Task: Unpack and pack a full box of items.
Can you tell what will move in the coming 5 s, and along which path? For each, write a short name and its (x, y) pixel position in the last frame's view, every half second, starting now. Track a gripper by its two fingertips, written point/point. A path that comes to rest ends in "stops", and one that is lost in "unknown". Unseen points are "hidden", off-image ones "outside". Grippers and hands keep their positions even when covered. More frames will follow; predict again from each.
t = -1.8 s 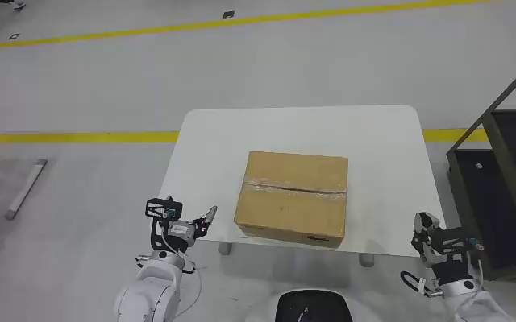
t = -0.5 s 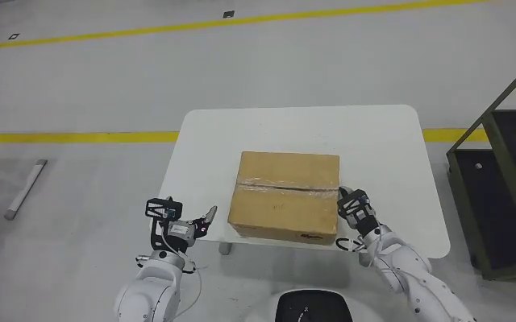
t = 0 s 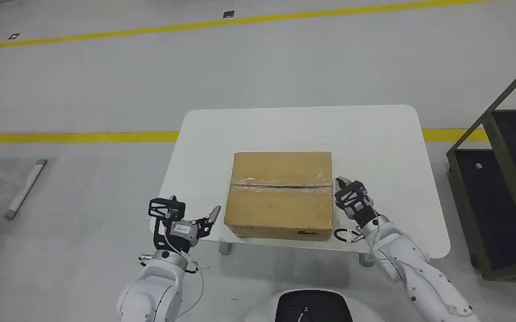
robot's left gripper: (172, 199)/(222, 208) (236, 178)/(283, 207) (236, 178)/(283, 207) (295, 170)/(335, 211) (301, 170)/(337, 209) (302, 167)/(337, 206) (303, 167)/(329, 196) (300, 165)/(331, 200) (304, 164)/(337, 201) (298, 168)/(328, 200) (311, 178)/(317, 184)
robot's right gripper: (336, 179)/(336, 179) (387, 194)/(387, 194) (418, 206)/(418, 205) (422, 208)/(423, 208) (428, 212)/(428, 212) (423, 214)/(424, 214) stops

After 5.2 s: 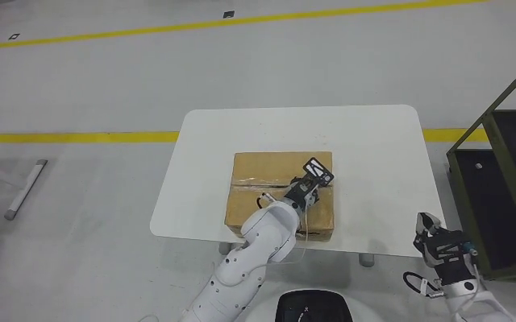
clear tape strip: (281, 185) (271, 177) (249, 164) (217, 154) (192, 151) (195, 157) (217, 169) (227, 173) stops
robot's left gripper: (314, 177)/(315, 177) (300, 155)/(300, 155) (252, 131)/(253, 131) (200, 123)/(201, 123) (170, 127)/(171, 127) (132, 133)/(175, 135) (148, 139)/(201, 149) (260, 150)/(298, 184) (276, 150)/(303, 188) (274, 145)/(293, 184) (276, 148)/(293, 176)
robot's right gripper: (419, 212)/(419, 212) (407, 192)/(407, 192) (348, 186)/(348, 185) (333, 189)/(334, 189) (334, 189)/(335, 188) (335, 189)/(335, 188) (342, 184)/(342, 184) (394, 191)/(394, 191) (407, 199)/(408, 199) stops

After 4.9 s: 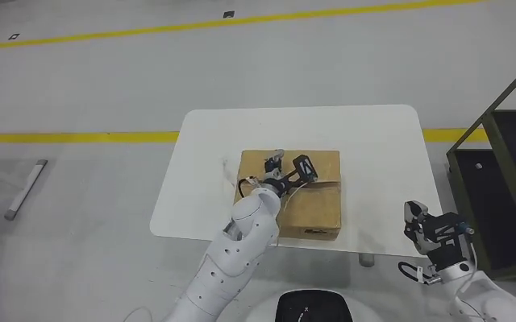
robot's left gripper: (274, 148)/(293, 183) (294, 165)/(294, 166) (292, 122)/(306, 156) (301, 107)/(309, 147) (295, 102)/(306, 140) (290, 104)/(310, 141) (261, 122)/(298, 155) (264, 151)/(305, 188) (272, 149)/(314, 187) (234, 152)/(281, 180) (216, 157)/(263, 182)
robot's right gripper: (405, 202)/(406, 202) (403, 203)/(403, 203) (406, 204)/(406, 204) (412, 205)/(413, 205) (414, 205)/(414, 205) (412, 205)/(413, 205) (401, 205)/(402, 205) (393, 207)/(394, 207) (383, 185)/(384, 183) (344, 180)/(353, 170) (327, 193)/(336, 183)

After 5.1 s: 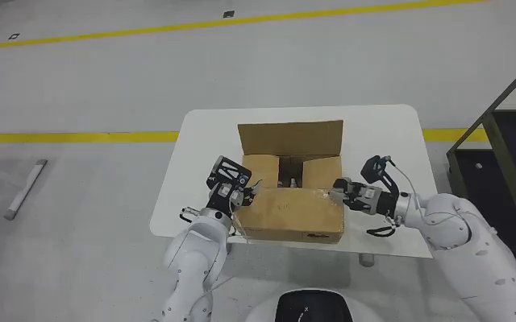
cardboard box: (290, 186) (291, 187) (288, 185) (288, 186) (288, 189) (288, 196) stops
robot's left gripper: (216, 157)/(263, 182) (216, 155)/(264, 181) (204, 145)/(255, 169) (206, 142)/(256, 169) (208, 143)/(257, 170) (207, 144)/(257, 171) (210, 145)/(259, 172) (220, 146)/(268, 175) (225, 147)/(272, 178) stops
robot's right gripper: (328, 194)/(334, 185) (326, 211)/(331, 198) (324, 213)/(324, 213) (322, 256)/(326, 222) (332, 291)/(333, 230) (324, 279)/(324, 253) (348, 288)/(353, 231) (369, 215)/(388, 198) (374, 187)/(374, 187) stops

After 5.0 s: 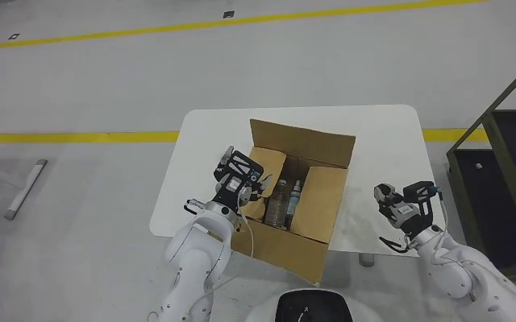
cardboard box: (289, 198) (289, 198) (286, 197) (278, 194) (277, 194) (277, 194) (279, 193) (280, 192) (286, 192) (302, 192) (299, 192)
robot's left gripper: (225, 147)/(272, 178) (222, 148)/(270, 178) (222, 148)/(270, 178) (222, 148)/(270, 178) (243, 157)/(284, 189) (246, 159)/(283, 191) (238, 173)/(273, 201) (240, 174)/(262, 191) (252, 170)/(253, 171) (234, 163)/(257, 170) (188, 159)/(233, 175)
robot's right gripper: (374, 187)/(375, 187) (354, 194)/(384, 180) (342, 178)/(342, 178) (329, 165)/(330, 165) (352, 158)/(353, 158) (377, 177)/(377, 177) (373, 183)/(373, 183) (369, 185)/(370, 185) (377, 177)/(377, 177) (372, 176)/(372, 175) (357, 182)/(357, 182)

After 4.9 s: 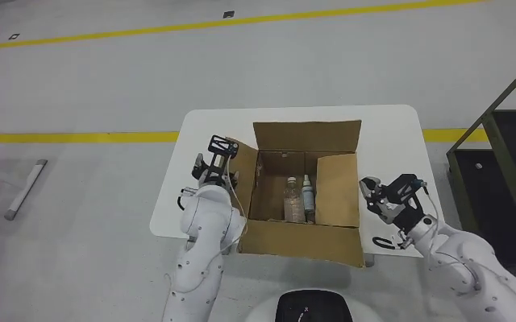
cardboard box: (299, 192) (298, 192) (301, 192) (301, 192) (301, 192) (301, 192) (303, 192) (306, 193) (310, 193) (316, 193) (317, 193)
robot's left gripper: (193, 158)/(238, 174) (187, 163)/(231, 178) (214, 138)/(264, 161) (298, 169)/(342, 202) (301, 173)/(345, 204) (303, 188)/(343, 196) (312, 199)/(350, 205) (331, 193)/(366, 200) (368, 190)/(407, 220) (381, 203)/(421, 236) (381, 204)/(420, 235)
robot's right gripper: (359, 181)/(359, 181) (358, 179)/(358, 179) (398, 173)/(398, 173) (404, 186)/(405, 186) (390, 195)/(391, 194) (379, 199)/(379, 199) (364, 204)/(365, 204) (367, 200)/(368, 199) (414, 177)/(440, 173) (422, 167)/(439, 165) (404, 174)/(419, 172)

